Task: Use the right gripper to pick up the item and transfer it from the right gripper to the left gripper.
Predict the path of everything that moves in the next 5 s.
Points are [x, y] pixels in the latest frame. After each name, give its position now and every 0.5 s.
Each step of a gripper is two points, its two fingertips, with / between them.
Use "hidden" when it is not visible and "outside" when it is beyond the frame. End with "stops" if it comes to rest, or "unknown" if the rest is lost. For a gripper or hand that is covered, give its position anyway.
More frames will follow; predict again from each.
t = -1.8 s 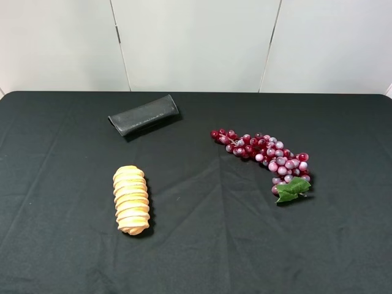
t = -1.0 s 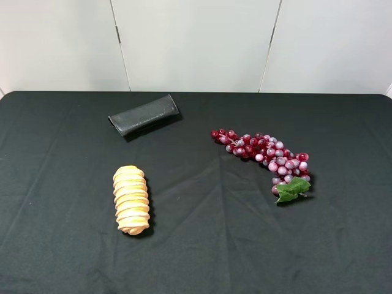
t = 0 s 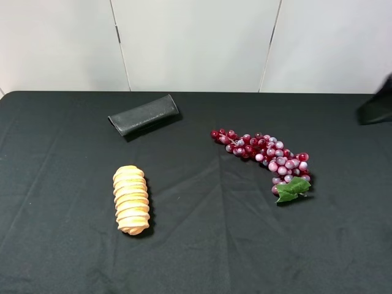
bunch of red grapes with green leaf: [269, 158] [269, 158] [269, 158] [269, 158] [269, 158] [275, 161] [289, 148] [303, 135] [316, 122] [318, 124] [321, 130]
right gripper: [359, 118]/[391, 89] [331, 137]/[357, 102] [303, 156]/[323, 115] [276, 176]/[289, 129] [268, 183]/[277, 138] [273, 180]/[279, 161] [282, 163]/[287, 147] [291, 146]/[296, 132] [298, 129]/[304, 117] [298, 132]/[304, 119] [302, 139]/[307, 126]

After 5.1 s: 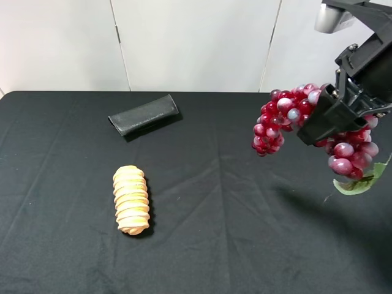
bunch of red grapes with green leaf: [322, 131] [320, 130] [299, 138] [264, 125] [235, 117] [220, 118] [214, 118] [217, 117] [214, 121] [204, 132] [195, 142]
right gripper: [303, 141]/[307, 127] [303, 142]/[308, 129] [286, 151]/[291, 138] [251, 138]/[259, 127] [224, 135]/[234, 122] [213, 141]/[222, 128] [204, 142]/[215, 128] [200, 140]/[211, 127] [207, 134]/[224, 120] [226, 124]/[256, 108] [246, 113]/[288, 96]
left gripper: outside outside outside outside [67, 175]/[39, 109] [137, 181]/[114, 110] [162, 167]/[142, 115] [178, 155]/[166, 125] [185, 148]/[178, 131] stops

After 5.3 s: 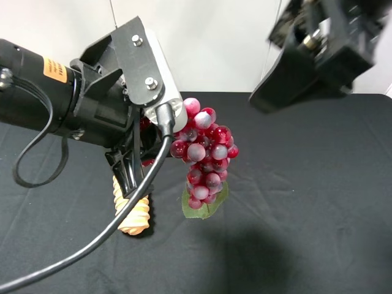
bunch of red grapes with green leaf: [190, 148] [190, 148] [190, 148] [190, 148] [190, 148] [190, 148] [191, 146] [177, 88] [83, 70] [19, 88] [9, 109]
right gripper: [257, 107]/[306, 89] [315, 42]/[386, 31] outside outside [371, 256]/[391, 214] outside outside outside outside outside outside
left gripper: [183, 149]/[178, 135] [183, 149]/[178, 135] [183, 149]/[178, 135] [183, 149]/[178, 135] [183, 149]/[178, 135] [183, 149]/[178, 135] [184, 147]/[179, 132] [166, 94]/[159, 80] [74, 76]/[63, 66] outside outside

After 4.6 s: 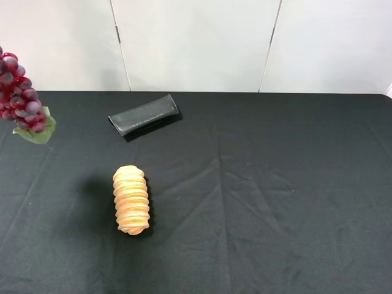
bunch of red grapes with green leaf: [9, 95] [14, 114] [40, 132] [63, 137] [77, 136] [84, 145] stops
left gripper: outside outside outside [59, 136]/[47, 133] [75, 136]/[51, 134] [81, 140]/[36, 139] [75, 119]/[26, 116] outside outside outside outside

